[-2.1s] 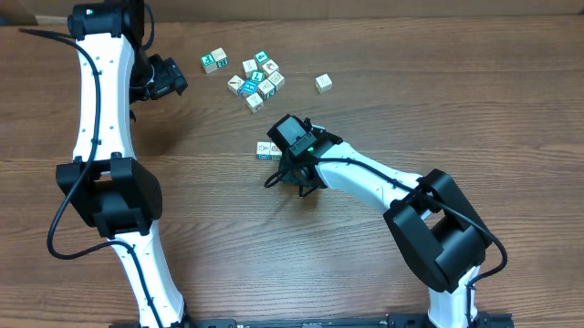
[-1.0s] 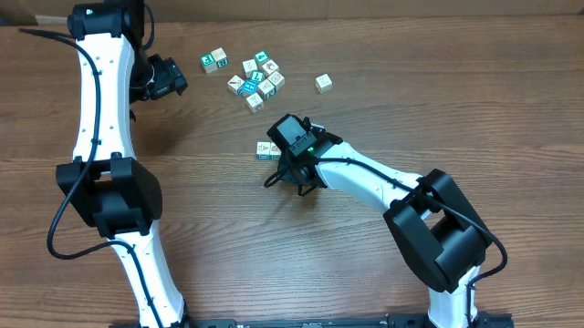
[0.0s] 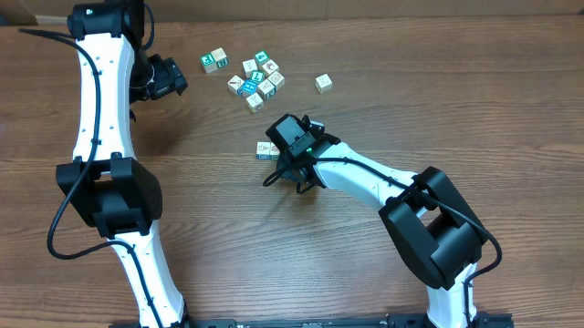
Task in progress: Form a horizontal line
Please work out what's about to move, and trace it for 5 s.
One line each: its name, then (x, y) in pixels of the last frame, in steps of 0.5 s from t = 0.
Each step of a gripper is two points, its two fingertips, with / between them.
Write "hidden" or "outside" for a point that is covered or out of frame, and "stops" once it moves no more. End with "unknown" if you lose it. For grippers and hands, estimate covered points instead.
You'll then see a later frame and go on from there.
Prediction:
robot's right gripper: (296, 168)/(296, 168) (294, 165)/(294, 165) (294, 164)/(294, 164) (295, 167)/(295, 167) (305, 172)/(305, 172) (307, 172)/(307, 172) (320, 146)/(320, 146) (356, 70)/(356, 70) (344, 59)/(382, 70) (339, 57)/(387, 72) (339, 56)/(386, 71)

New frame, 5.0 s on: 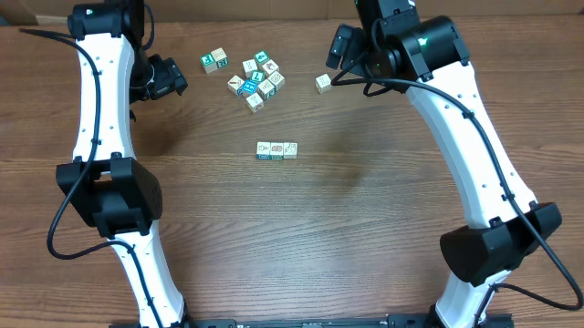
robot's right gripper: (339, 56)/(386, 71) (332, 65)/(378, 78) (331, 68)/(376, 81) (331, 68)/(376, 80) (331, 66)/(375, 79) (329, 62)/(374, 75) (330, 57)/(375, 70) (329, 51)/(373, 65) (327, 70)/(368, 83) (325, 75)/(367, 84) (320, 67)/(362, 71)

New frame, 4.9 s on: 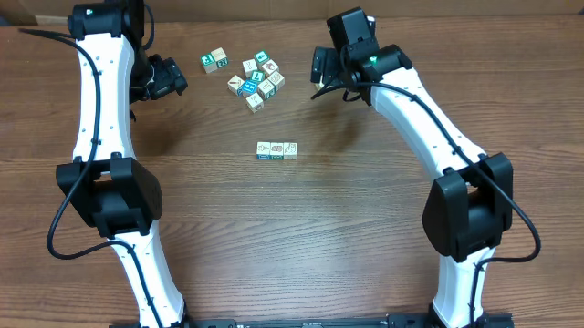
white wooden picture block: (323, 84) hidden hidden hidden hidden (346, 125) (344, 137) (343, 135) (344, 138) stops
robot's right gripper: (321, 68)/(364, 72) (311, 82)/(349, 75) (312, 81)/(341, 73) (320, 85)/(333, 81) (336, 74)/(345, 73) (346, 118)/(356, 119) (343, 135)/(352, 137) (341, 134)/(351, 136) (341, 136)/(350, 138) (342, 141)/(352, 142) (343, 142)/(353, 144)

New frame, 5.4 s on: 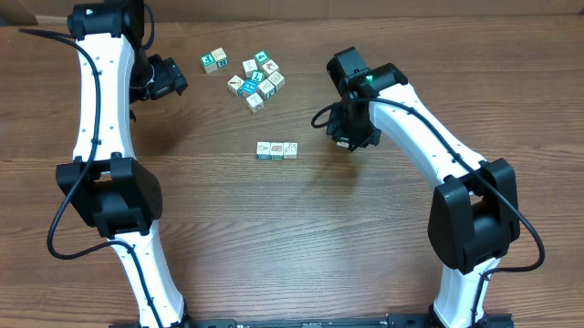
white wooden picture block: (343, 139) (337, 145) hidden (326, 156) hidden hidden hidden (319, 151) stops
robot's right gripper: (341, 138)/(350, 140) (334, 143)/(343, 145) (318, 152)/(339, 155) (324, 153)/(334, 154) (316, 145)/(325, 147) (313, 148)/(329, 150) (316, 129)/(335, 133) (344, 141)/(344, 141) (337, 149)/(337, 149) (331, 152)/(331, 152) (334, 147)/(334, 147)

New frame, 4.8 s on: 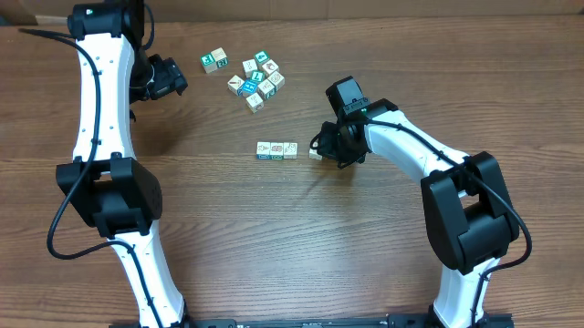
robot's right gripper: (328, 153)/(328, 153) (334, 146)/(334, 146) (327, 149)/(327, 149) (318, 153)/(318, 153) (320, 141)/(320, 141) (317, 143)/(318, 143) (315, 138)/(315, 138) (328, 145)/(328, 145) (323, 146)/(323, 146) (319, 147)/(319, 147) (317, 147)/(317, 147)

